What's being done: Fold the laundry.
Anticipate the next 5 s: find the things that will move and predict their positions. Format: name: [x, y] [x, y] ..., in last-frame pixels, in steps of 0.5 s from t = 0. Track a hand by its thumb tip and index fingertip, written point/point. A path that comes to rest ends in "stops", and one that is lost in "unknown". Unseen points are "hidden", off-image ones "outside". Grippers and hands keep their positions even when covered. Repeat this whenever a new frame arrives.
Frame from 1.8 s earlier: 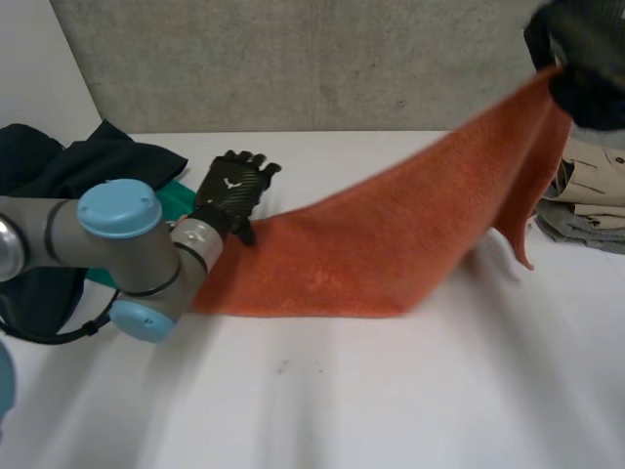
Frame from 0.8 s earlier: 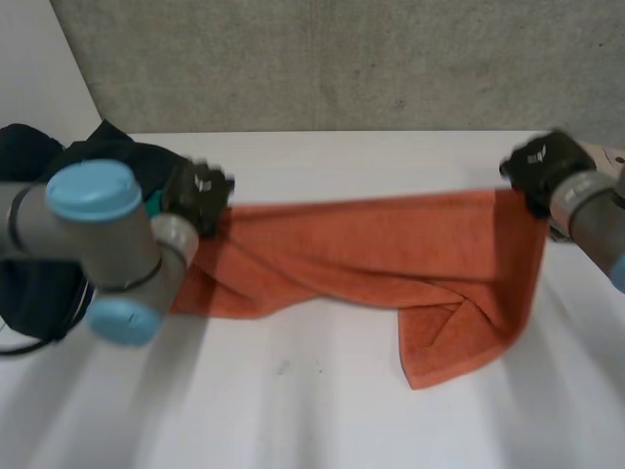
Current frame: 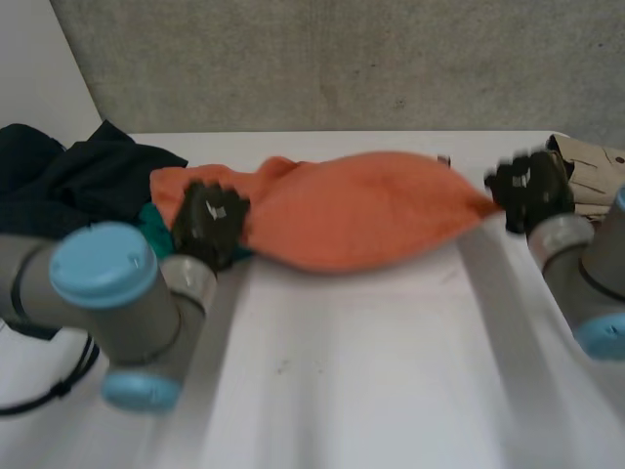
orange towel: [327, 208] [341, 239] [351, 264] [351, 266] [356, 282] [361, 298] [364, 294] [365, 277] [366, 267] [405, 276] [398, 283]
left robot hand: [237, 249]/[245, 230] [218, 258]/[241, 218] [213, 268]/[244, 218] [246, 283]/[262, 266] [207, 326]/[222, 306] [167, 369]/[182, 346] [164, 344]/[179, 302] [185, 273]/[201, 202] [207, 269]/[227, 177] [209, 285]/[230, 189] [204, 276]/[222, 180]
right robot hand: [508, 217]/[495, 200] [527, 259]/[514, 241] [542, 295]/[529, 275] [547, 305]/[534, 284] [579, 324]/[572, 302] [612, 344]/[610, 320] [608, 325]/[599, 286] [579, 279]/[556, 217] [571, 291]/[541, 223] outside outside

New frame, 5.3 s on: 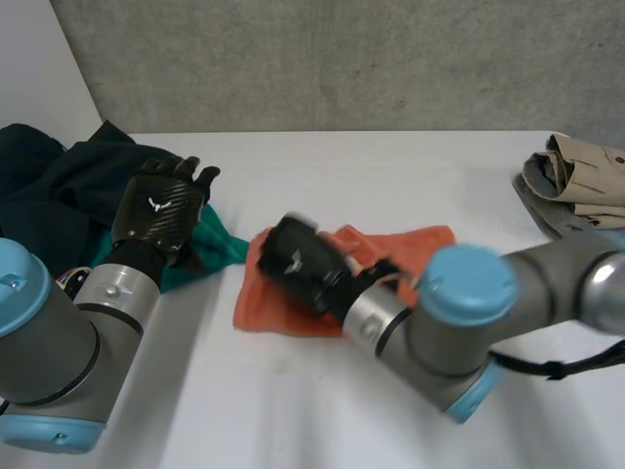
orange towel: [352, 281] [352, 284] [349, 279] [370, 284] [375, 295] [361, 297] [358, 299] [354, 302] [350, 302] [367, 260] [421, 180]
left robot hand: [199, 269]/[216, 172] [292, 280]/[320, 192] [260, 271]/[275, 217] [259, 278]/[276, 207] [235, 280]/[255, 185] [265, 295]/[280, 202] [326, 325]/[340, 241] [311, 325]/[336, 233] [319, 308]/[354, 205] [319, 300]/[354, 195] [322, 283]/[357, 174]
right robot hand: [283, 295]/[264, 270] [390, 319]/[356, 251] [432, 332]/[394, 257] [469, 313]/[448, 275] [396, 312]/[371, 276] [352, 324]/[319, 264] [425, 308]/[392, 230] [415, 333]/[371, 255] [385, 365]/[339, 286] [393, 297]/[361, 238] [410, 193]/[394, 164]

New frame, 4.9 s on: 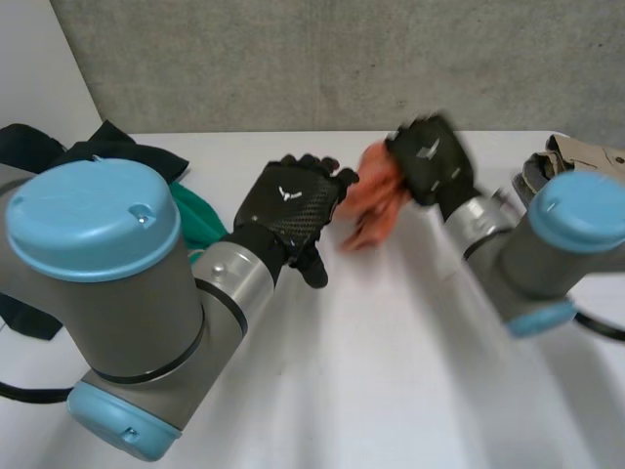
orange towel: [395, 191] [610, 103] [601, 164] [609, 163] hidden [610, 162] stops
dark navy shorts: [64, 211] [64, 211] [64, 211] [64, 211] [64, 211] [78, 204] [269, 223] [375, 316] stops
green towel: [161, 241] [161, 241] [161, 241] [161, 241] [161, 241] [161, 241] [161, 241] [159, 235] [154, 221] [123, 216] [66, 223]
left robot hand: [320, 284]/[355, 177] [337, 270]/[376, 156] [338, 283]/[378, 174] [372, 291]/[432, 166] [163, 180]/[199, 98] [94, 155]/[106, 124] [255, 151]/[272, 99] [300, 235]/[324, 156] [191, 225]/[204, 183] [138, 230]/[146, 189] [170, 253]/[181, 175]
right robot hand: [410, 193]/[394, 164] outside outside outside [516, 204]/[495, 108] [508, 300]/[472, 221] [528, 307]/[496, 227] [524, 304]/[497, 224] [477, 329]/[448, 261] [450, 342]/[418, 279] [453, 334]/[420, 268]

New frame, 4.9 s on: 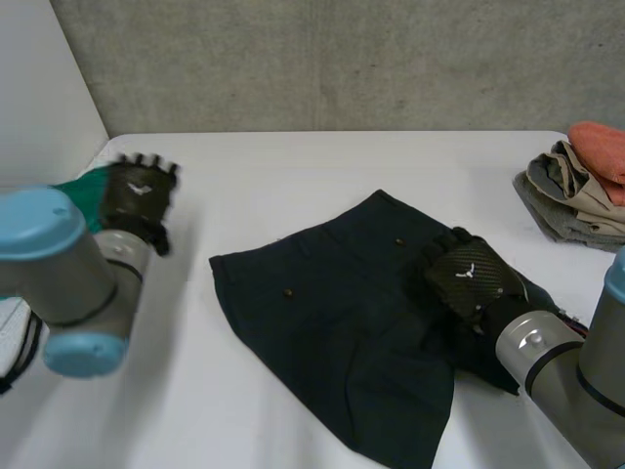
dark navy shorts: [375, 316] [375, 316] [375, 316] [375, 316] [336, 299] [260, 264] [317, 298] [317, 298] [316, 296] [401, 325] [402, 317]
left robot hand: [164, 251]/[175, 169] [195, 262]/[207, 197] [220, 266]/[232, 205] [225, 274]/[238, 221] [193, 241]/[203, 214] [222, 146]/[237, 112] [390, 310]/[430, 219] [237, 399]/[259, 315] [207, 337]/[220, 270] [242, 313]/[260, 232] [256, 283]/[276, 209]
right robot hand: [451, 337]/[418, 272] [461, 323]/[429, 252] [472, 310]/[441, 239] [478, 304]/[447, 239] [482, 300]/[450, 226] [512, 276]/[481, 188] [524, 282]/[500, 201] [456, 331]/[419, 272] [446, 292]/[423, 262] [489, 236]/[465, 208] [480, 247]/[453, 215]

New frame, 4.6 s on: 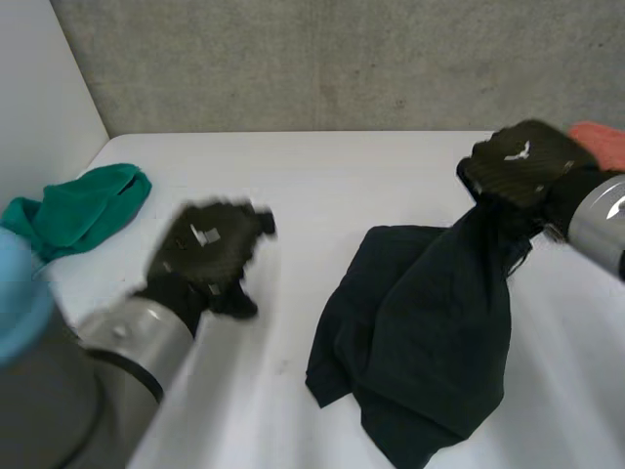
dark navy shorts: [422, 332] [397, 314] [371, 295] [366, 292] [363, 270] [356, 211] [360, 195] [367, 223] [353, 223] [350, 252] [351, 269]
left robot hand: [251, 312]/[270, 227] [257, 275]/[278, 204] [263, 239]/[285, 182] [250, 270]/[268, 228] [224, 258]/[237, 225] [183, 158]/[196, 124] [191, 116]/[202, 87] [244, 181]/[254, 160] [254, 274]/[265, 252] [234, 321]/[256, 256] [236, 373]/[253, 334]
right robot hand: [500, 225]/[475, 195] [475, 253]/[447, 220] [449, 281]/[420, 244] [454, 302]/[425, 266] [480, 277]/[451, 241] [528, 183]/[498, 149] [525, 129]/[499, 99] [472, 168]/[454, 144] [455, 258]/[438, 236] [457, 320]/[438, 290] [468, 338]/[447, 308]

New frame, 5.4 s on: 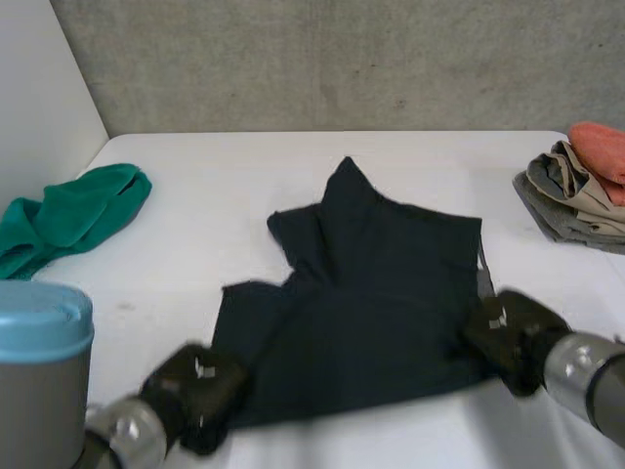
dark navy shorts: [356, 308] [371, 262] [356, 73] [369, 245] [376, 344] [376, 344] [376, 342] [373, 335] [373, 333] [390, 327] [405, 299]
left robot hand: [221, 437]/[242, 399] [269, 215]/[279, 195] [232, 57]/[239, 31] [237, 320]/[255, 292] [234, 430]/[266, 386] [277, 268]/[294, 242] [268, 264]/[281, 241] [264, 290]/[281, 239] [246, 419]/[268, 375] [271, 369]/[290, 334] [305, 266]/[319, 222]
right robot hand: [501, 376]/[472, 347] [486, 227]/[471, 205] [478, 66]/[462, 39] [472, 306]/[449, 279] [537, 420]/[506, 386] [518, 408]/[483, 371] [518, 405]/[483, 368] [518, 399]/[484, 362] [520, 388]/[489, 353] [534, 355]/[507, 326] [532, 289]/[509, 247]

